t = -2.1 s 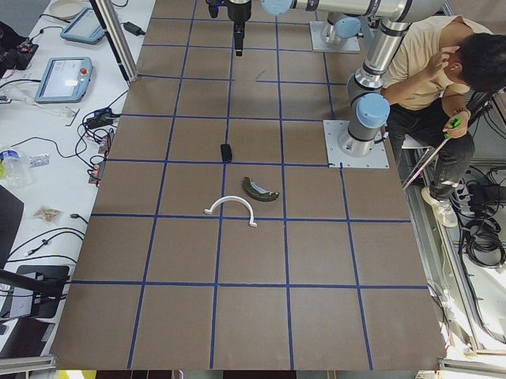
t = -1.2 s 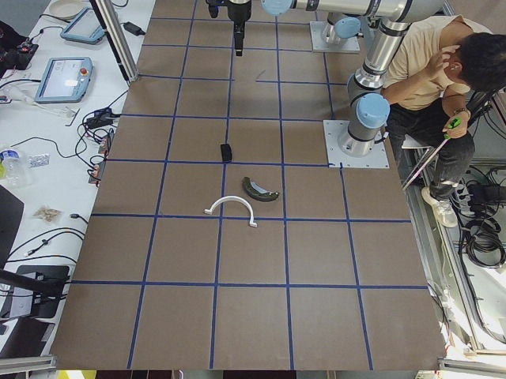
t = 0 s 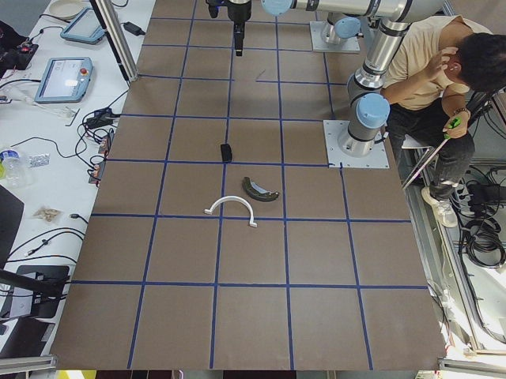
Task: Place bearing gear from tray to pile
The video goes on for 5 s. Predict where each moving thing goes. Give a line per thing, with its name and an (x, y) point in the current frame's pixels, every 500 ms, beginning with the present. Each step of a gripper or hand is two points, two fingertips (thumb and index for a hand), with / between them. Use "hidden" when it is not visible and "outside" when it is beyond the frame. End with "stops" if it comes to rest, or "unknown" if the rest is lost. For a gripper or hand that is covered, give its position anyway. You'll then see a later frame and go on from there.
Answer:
hand on the left: (448, 66)/(458, 49) (447, 67)/(457, 51) (446, 68)/(456, 53) (444, 68)/(452, 56) (443, 72)/(449, 64) (447, 96)/(450, 99) (449, 114)/(451, 125) (448, 113)/(450, 124) stops
hand on the right: (449, 123)/(444, 130) (450, 123)/(445, 130) (451, 123)/(446, 130) (450, 123)/(445, 130) (449, 123)/(444, 130) (447, 119)/(443, 128) (446, 113)/(444, 121) (452, 97)/(448, 100) (458, 80)/(452, 79) (461, 69)/(454, 62) (460, 64)/(454, 49)

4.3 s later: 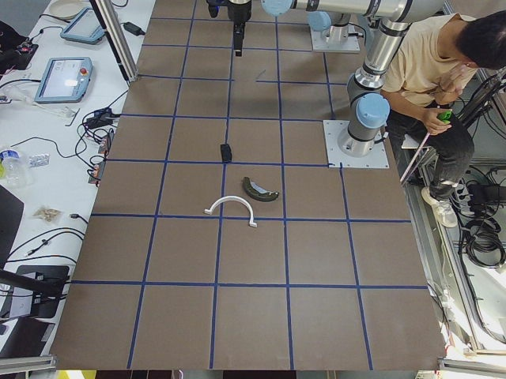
small black bearing gear: hidden hidden hidden hidden hidden hidden hidden hidden hidden (217, 27) (225, 40)
hand on the right: (461, 72)/(454, 68) (460, 66)/(454, 55) (460, 61)/(454, 43) (460, 59)/(456, 39) (462, 60)/(457, 42) (461, 60)/(457, 44) stops
robot's right gripper: outside outside outside outside outside outside outside outside outside (215, 21)/(217, 19) (223, 45)/(224, 42)

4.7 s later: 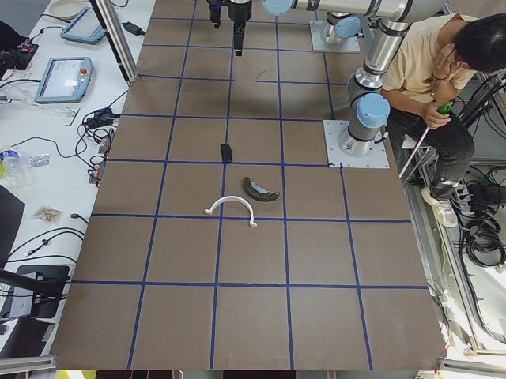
small black bearing gear: (217, 27) (229, 47) (240, 67) (244, 75) (248, 82) (248, 82) (248, 82) hidden hidden hidden hidden
robot's left gripper: (239, 56)/(240, 40) (239, 57)/(240, 41) (239, 57)/(241, 41) (239, 57)/(241, 41) (240, 58)/(242, 42) (243, 60)/(243, 44) (242, 66)/(242, 51) (246, 79)/(247, 66) (248, 86)/(249, 74) (248, 90)/(248, 78) (247, 88)/(247, 81)
robot's right gripper: (217, 30)/(218, 27) (228, 51)/(229, 48) (240, 70)/(241, 67) (246, 79)/(247, 76) (247, 83)/(248, 79) (239, 76)/(241, 67) (228, 43)/(233, 34) (227, 15)/(231, 6) outside outside outside

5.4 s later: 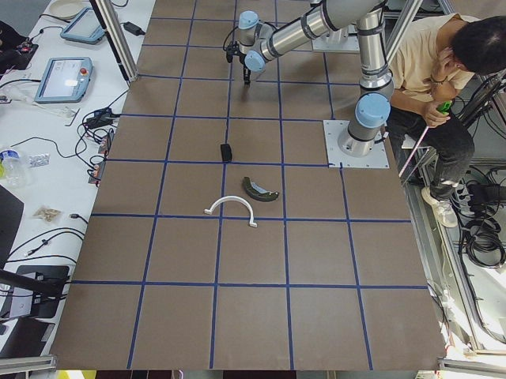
small black bearing gear: (247, 82) (247, 101) (247, 120) (247, 138) (248, 153) (249, 164) (251, 169) stops
hand on the right: (457, 66)/(451, 48) (457, 66)/(450, 48) (456, 66)/(450, 47) (456, 65)/(450, 46) (456, 65)/(451, 45) (456, 66)/(451, 47) (457, 66)/(451, 49) (457, 66)/(451, 49) (456, 66)/(450, 48) (455, 66)/(447, 48) (452, 78)/(445, 67)
robot's left gripper: (246, 85)/(247, 82) (241, 96)/(241, 93) (241, 118)/(241, 114) (249, 148)/(250, 144) (248, 159)/(247, 155) (249, 168)/(249, 164) (249, 172)/(249, 163) (245, 166)/(244, 150) (235, 127)/(234, 111) (228, 75)/(231, 60) (233, 62)/(234, 46)
robot's right gripper: outside outside outside outside outside outside outside outside (233, 2)/outside (236, 21)/(237, 18) (241, 50)/(242, 47)

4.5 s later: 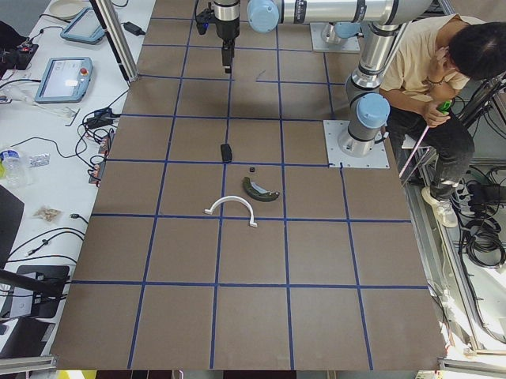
hand on the left: (444, 102)/(448, 114) (444, 103)/(447, 116) (444, 104)/(447, 117) (444, 105)/(446, 118) (444, 106)/(446, 119) (444, 108)/(445, 120) (444, 109)/(444, 122) (444, 111)/(444, 124) stops
hand on the right: (455, 66)/(447, 48) (452, 79)/(445, 69) (449, 92)/(443, 89) (448, 102)/(443, 106) (449, 105)/(447, 111) (450, 107)/(449, 115) (451, 109)/(450, 118) stops
robot's left gripper: (229, 73)/(231, 58) (233, 62)/(234, 46) (233, 63)/(234, 47) (232, 64)/(233, 48) (234, 67)/(235, 51) (237, 80)/(237, 65) (245, 91)/(245, 77) (246, 98)/(247, 85) (246, 100)/(246, 87) (245, 97)/(245, 92) (242, 92)/(242, 89)
robot's right gripper: (237, 23)/(237, 20) (241, 52)/(242, 49) (245, 77)/(246, 74) (247, 89)/(248, 86) (241, 85)/(244, 75) (234, 57)/(236, 47) (234, 24)/(235, 15) (247, 6)/outside (250, 5)/outside stops

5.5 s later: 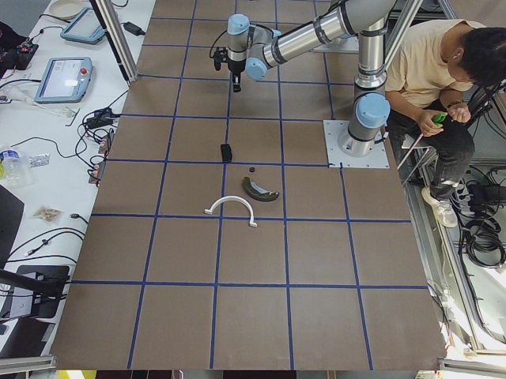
small black bearing gear: (238, 89) (236, 112) (234, 134) (238, 146) (244, 154) (249, 162) stops
hand on the right: (450, 110)/(451, 118) (450, 110)/(450, 119) (449, 110)/(449, 120) (453, 98)/(452, 101) (458, 83)/(455, 77) (462, 67)/(458, 53) (462, 64)/(457, 46) stops
robot's left gripper: (235, 93)/(235, 90) (228, 112)/(227, 108) (228, 137)/(228, 134) (242, 155)/(243, 152) (245, 164)/(245, 160) (246, 166)/(247, 157) (239, 161)/(242, 145) (228, 121)/(231, 105) (230, 81)/(232, 65) (234, 66)/(236, 50) (236, 63)/(238, 47)

